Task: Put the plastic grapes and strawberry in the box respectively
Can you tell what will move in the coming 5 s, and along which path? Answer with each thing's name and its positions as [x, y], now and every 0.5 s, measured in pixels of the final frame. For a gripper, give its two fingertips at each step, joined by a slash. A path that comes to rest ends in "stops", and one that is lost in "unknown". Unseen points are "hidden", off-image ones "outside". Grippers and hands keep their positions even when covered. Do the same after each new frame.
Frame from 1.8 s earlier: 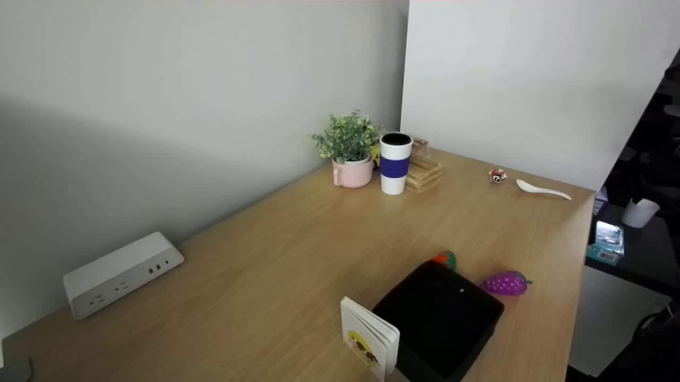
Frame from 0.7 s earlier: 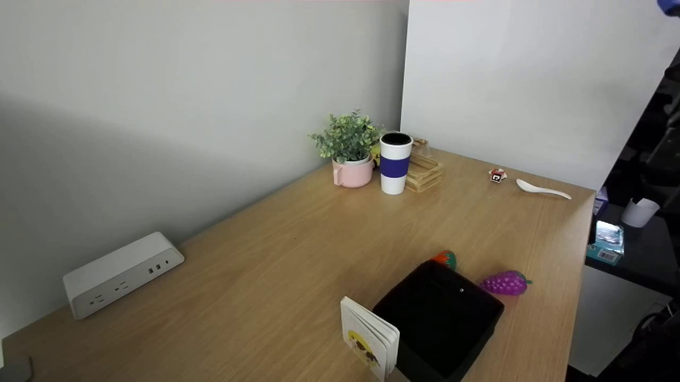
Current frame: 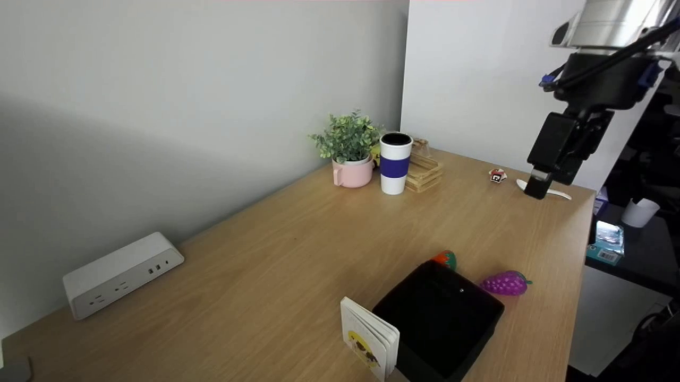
gripper: [558, 182]/[534, 195] [551, 186]/[526, 198] [552, 206]/[532, 220] [567, 235]/[566, 254] [569, 231]/[568, 256] [579, 228]/[574, 262] [578, 234]/[575, 268] [533, 242]/[526, 270] [550, 260]/[560, 294] [546, 262]/[553, 295] [541, 272]/[545, 302]

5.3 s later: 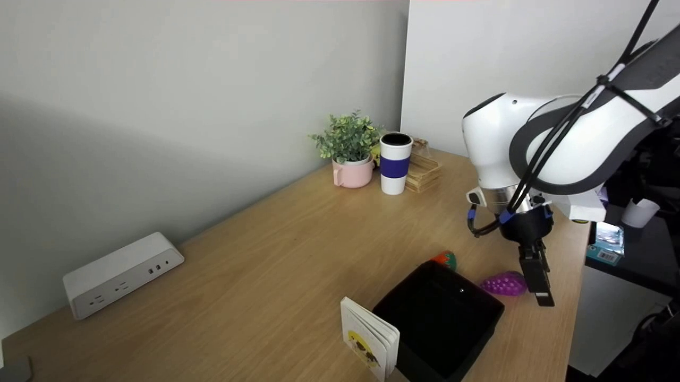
purple plastic grapes: [506, 283] [506, 283] [506, 283] [506, 283] [505, 284] [503, 286] [500, 281] [499, 270] [498, 240] [488, 229] [472, 253]
gripper: [543, 273]/[548, 304] [533, 271]/[535, 301] [513, 266]/[513, 295] [504, 271]/[499, 298] [504, 272]/[499, 298] [505, 281]/[502, 296] [504, 281]/[502, 294] [502, 266]/[499, 279] [501, 228]/[497, 244] [493, 218]/[490, 236] [472, 244]/[467, 260]

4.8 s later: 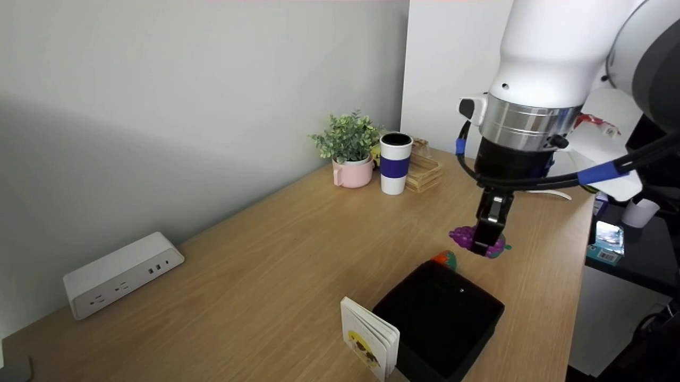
purple plastic grapes: [478, 241] [463, 271] [459, 308] [454, 318] [452, 318] [448, 315] stops
gripper: [481, 232]/[478, 250] [465, 262]/[461, 279] [463, 299]/[459, 318] [457, 310]/[453, 329] [456, 310]/[452, 330] [457, 306]/[451, 332] [456, 294]/[447, 333] [446, 279]/[436, 318] [438, 251]/[427, 289] [452, 235]/[440, 269] [475, 236]/[465, 268]

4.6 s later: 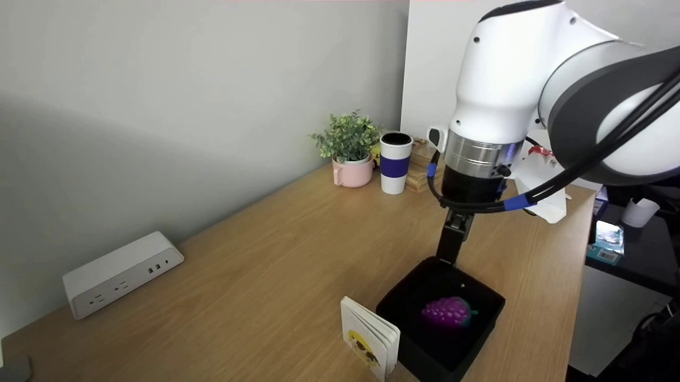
gripper: [456, 234]/[445, 267] [480, 236]/[469, 267] [495, 237]/[484, 267] [497, 242]/[488, 272] [490, 235]/[480, 264] [489, 235]/[479, 265] [471, 236]/[465, 266] [451, 232]/[445, 261] [442, 231]/[434, 258] [434, 239]/[424, 265] [437, 234]/[427, 258]

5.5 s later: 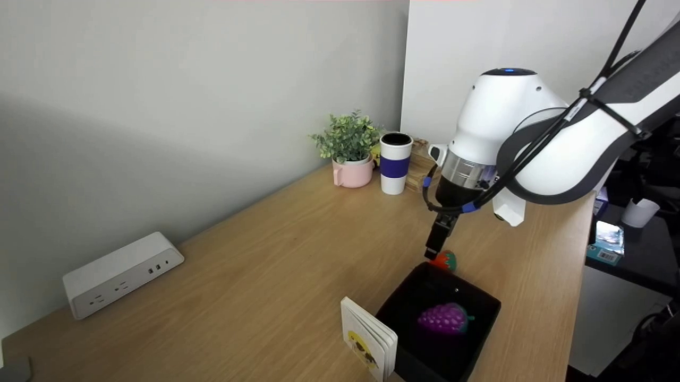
red plastic strawberry: [443, 262] [443, 262] [443, 262] [443, 262] [442, 261] [441, 253] [439, 236] [436, 219] [431, 215] [425, 225] [423, 249]
gripper: [442, 235]/[431, 258] [445, 239]/[435, 263] [451, 246]/[441, 271] [451, 250]/[442, 273] [446, 257]/[441, 270] [444, 256]/[439, 269] [440, 240]/[435, 253] [438, 214]/[433, 228] [436, 204]/[430, 220] [428, 219]/[424, 237] [424, 243]/[422, 265]

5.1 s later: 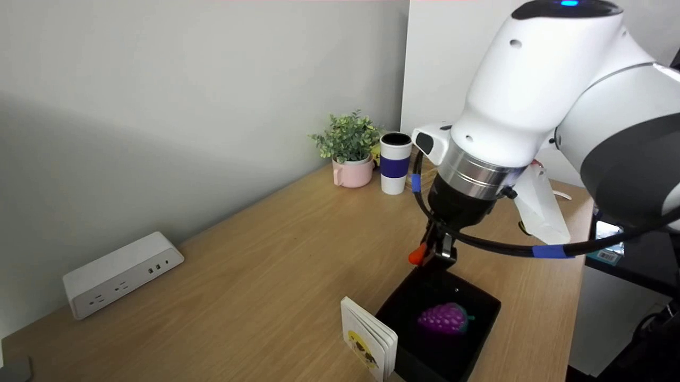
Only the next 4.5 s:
red plastic strawberry: [423, 253] [431, 284] [435, 291] [435, 292] [434, 297] [432, 302] stops
gripper: [425, 248]/[423, 269] [432, 277]/[433, 301] [436, 283]/[437, 307] [436, 285]/[437, 309] [436, 281]/[437, 311] [438, 274]/[440, 320] [438, 274]/[440, 320] [438, 273]/[440, 319] [433, 260]/[434, 306] [433, 240]/[431, 286]

